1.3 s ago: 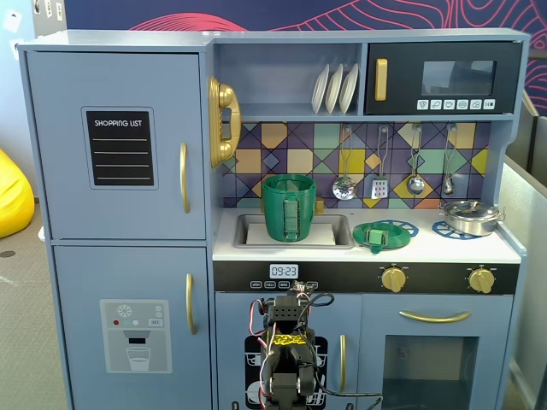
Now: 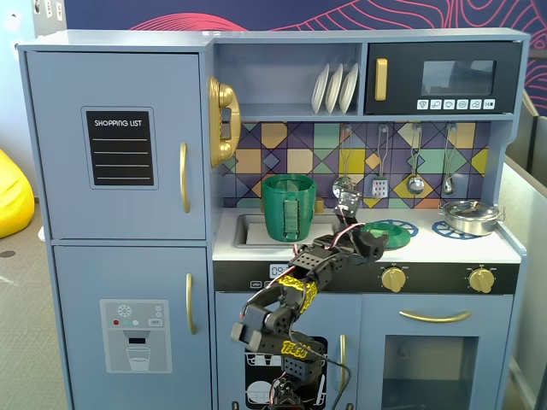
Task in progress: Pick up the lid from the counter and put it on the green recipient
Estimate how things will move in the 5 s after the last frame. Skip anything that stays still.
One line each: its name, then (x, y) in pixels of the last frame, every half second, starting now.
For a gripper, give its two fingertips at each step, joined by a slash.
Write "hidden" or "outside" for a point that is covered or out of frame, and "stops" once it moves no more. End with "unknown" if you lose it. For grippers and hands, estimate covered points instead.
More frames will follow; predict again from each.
green round lid: (381, 236) (381, 236) (382, 236) (372, 215) (342, 182) (301, 167) (287, 173) (289, 181) stops
black robot gripper: (368, 236)/(385, 237) (371, 237)/(388, 240) (372, 237)/(385, 239) (365, 214)/(376, 216) (336, 181)/(348, 183) (298, 166)/(310, 167) (287, 172)/(300, 172) (288, 180)/(302, 180) (284, 177)/(305, 177) (281, 184)/(306, 185) (285, 244)/(301, 245)

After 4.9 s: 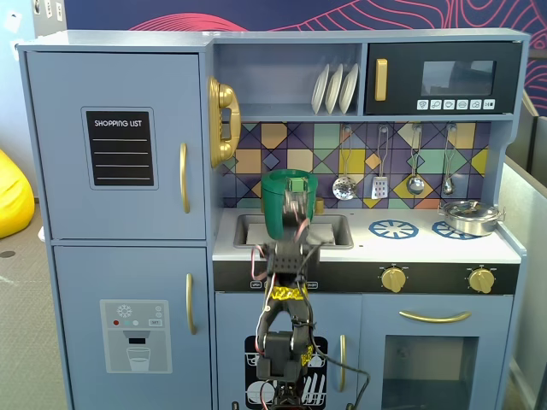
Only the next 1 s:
black robot gripper: (285, 227)/(303, 228) (285, 313)/(293, 313) (285, 310)/(291, 310)

